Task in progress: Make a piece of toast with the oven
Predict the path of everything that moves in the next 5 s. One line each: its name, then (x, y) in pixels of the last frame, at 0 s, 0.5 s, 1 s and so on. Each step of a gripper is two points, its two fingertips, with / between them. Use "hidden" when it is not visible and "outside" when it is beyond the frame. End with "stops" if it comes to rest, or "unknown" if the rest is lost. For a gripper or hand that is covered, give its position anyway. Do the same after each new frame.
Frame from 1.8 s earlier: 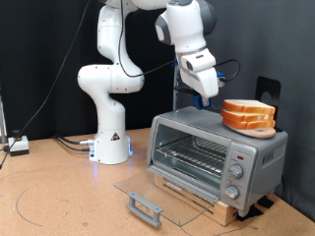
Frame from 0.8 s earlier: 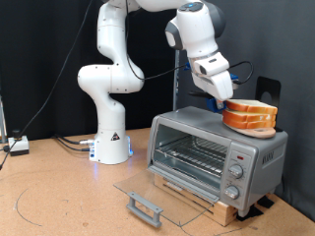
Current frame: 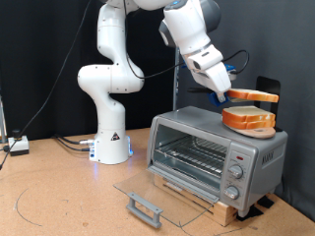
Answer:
slice of white bread: (253, 96) (244, 95) (221, 96) (190, 99) (161, 101) (141, 104) (137, 115) (145, 141) (153, 157) (161, 158) (171, 157)
black-handled fork with blue grip block: (221, 97) (213, 95) (190, 99) (157, 101) (127, 102) (106, 104) (102, 115) (111, 140) (120, 156) (130, 158) (141, 157)
gripper: (221, 100)/(215, 97) (212, 99)/(207, 96) (188, 103)/(184, 99) (156, 105)/(152, 101) (127, 107)/(124, 102) (98, 109)/(97, 105) (97, 121)/(96, 117) (104, 152)/(103, 145) (119, 163)/(117, 157) (124, 164)/(121, 157) (146, 161)/(142, 155)

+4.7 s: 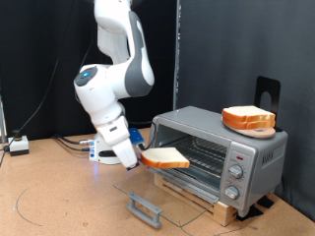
slice of white bread: (164, 158) (175, 156) (185, 154) (196, 151) (193, 152) stops
black-handled fork with blue grip block: (134, 159) (145, 155) (156, 151) (167, 147) (155, 147) (144, 149) (145, 149) (154, 146) (153, 146) (149, 146) (137, 148)
gripper: (132, 164)/(129, 158) (152, 159)/(147, 153) (164, 157)/(158, 152) (169, 152)/(162, 149) (155, 152)/(147, 149) (144, 154)/(137, 151) (146, 154)/(139, 150) (155, 151)/(148, 147) (161, 151)/(154, 147) (157, 150)/(150, 147) (136, 154)/(129, 150)

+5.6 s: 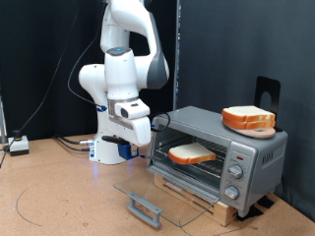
slice of white bread: (192, 153) (192, 153) (198, 152) (203, 150) stops
black-handled fork with blue grip block: (132, 148) (142, 148) (150, 148) (153, 147) (139, 148) (131, 144) (139, 129) (150, 118) (160, 107) (172, 98) (184, 96)
gripper: (132, 154)/(125, 150) (141, 154)/(135, 150) (153, 153)/(146, 149) (156, 153)/(149, 149) (135, 155)/(130, 150) (130, 153)/(126, 148) (134, 128)/(129, 125) (137, 115)/(131, 114) (161, 107)/(152, 106) (177, 100)/(167, 99) (188, 97)/(179, 96)

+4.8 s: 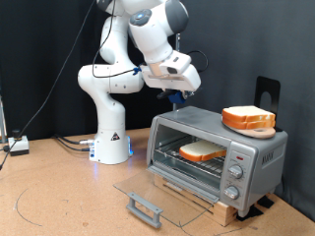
black-handled fork with blue grip block: (179, 95) (190, 96) (196, 101) (200, 105) stops
gripper: (183, 98)/(174, 96) (195, 98)/(186, 96) (203, 97)/(185, 95) (202, 89)/(183, 88) (190, 90)/(186, 90) (175, 95)/(175, 95) (166, 93)/(166, 93) (170, 93)/(155, 93) (149, 103)/(136, 101) (130, 113)/(118, 110) (128, 120)/(123, 109)

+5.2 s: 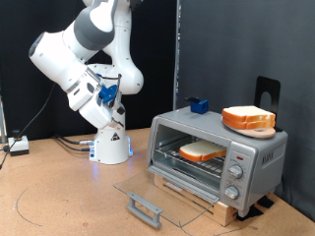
gripper: (121, 128)/(123, 114) (117, 133)/(127, 113) (116, 137)/(128, 115) (116, 133)/(131, 109) (112, 135)/(126, 109) (91, 150)/(105, 124) (83, 161)/(97, 136) (87, 170)/(100, 144) (88, 186)/(101, 160) (95, 193)/(107, 168) (114, 192)/(125, 168)

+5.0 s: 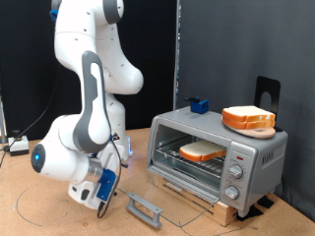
glass oven door with grey handle: (164, 197) (166, 187) (172, 171) (178, 162) (185, 156) (188, 154) stops
gripper: (114, 192)/(125, 168) (126, 174)/(132, 150) (131, 149)/(132, 125) (139, 137)/(140, 112) (148, 128)/(150, 104) (144, 130)/(151, 107) (130, 134)/(138, 111) (152, 135)/(157, 109) (156, 139)/(162, 113) (164, 156)/(168, 128) (176, 166)/(180, 137)

